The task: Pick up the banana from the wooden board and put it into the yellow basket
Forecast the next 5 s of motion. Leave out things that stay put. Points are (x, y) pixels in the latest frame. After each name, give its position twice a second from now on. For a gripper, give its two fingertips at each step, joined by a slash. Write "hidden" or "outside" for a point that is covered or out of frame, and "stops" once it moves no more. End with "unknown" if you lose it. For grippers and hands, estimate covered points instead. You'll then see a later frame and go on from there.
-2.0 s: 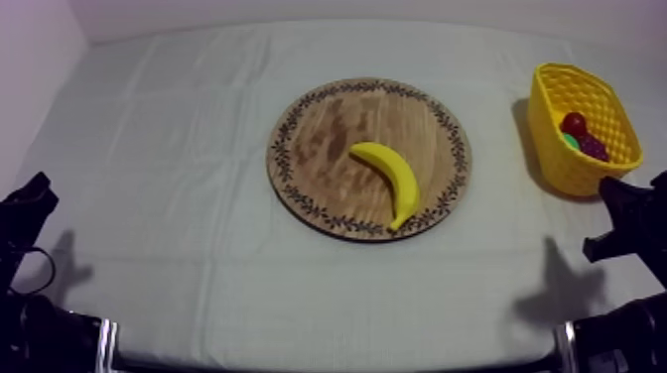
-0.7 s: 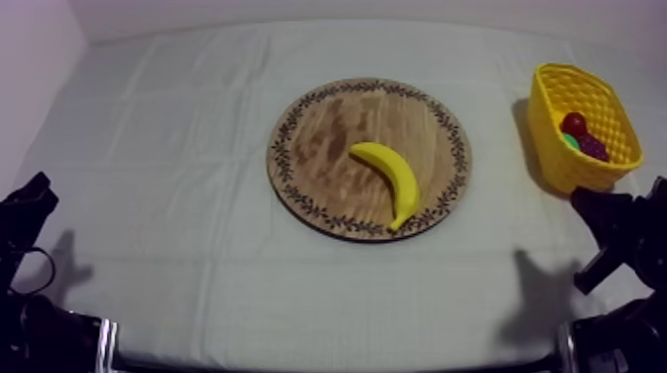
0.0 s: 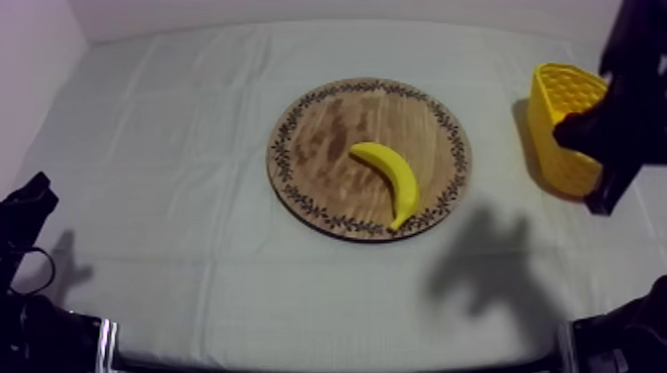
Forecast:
yellow banana: (397, 177) (397, 177) (397, 177) (397, 177) (397, 177) (397, 177) (397, 177) (399, 172) (408, 149) (417, 126) (446, 68)
robot's right gripper: (561, 132)/(561, 131) (508, 58)/(508, 57) (437, 42)/(437, 41) (424, 48)/(438, 34) (394, 85)/(450, 37) (394, 152)/(445, 105) (384, 189)/(432, 146) (376, 188)/(420, 152) (394, 178)/(411, 164) (403, 145)/(419, 131) (435, 59)/(453, 46)

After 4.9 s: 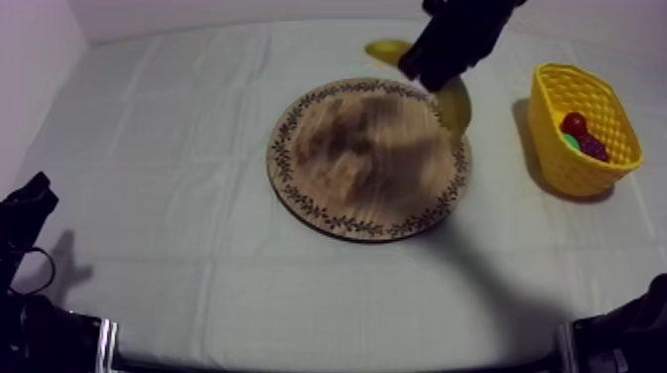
yellow banana: (438, 78) (478, 27) (547, 21) (575, 47) (603, 74) (591, 109) (579, 122) (574, 128) stops
robot's right gripper: (427, 81)/(445, 68) (467, 27)/(486, 17) (542, 27)/(561, 23) (623, 51)/(640, 50) (626, 67)/(642, 67) (584, 103)/(602, 102) (558, 119)/(604, 114) (569, 108)/(620, 104) (596, 100)/(624, 97) (615, 124)/(623, 122) (619, 160)/(620, 160)

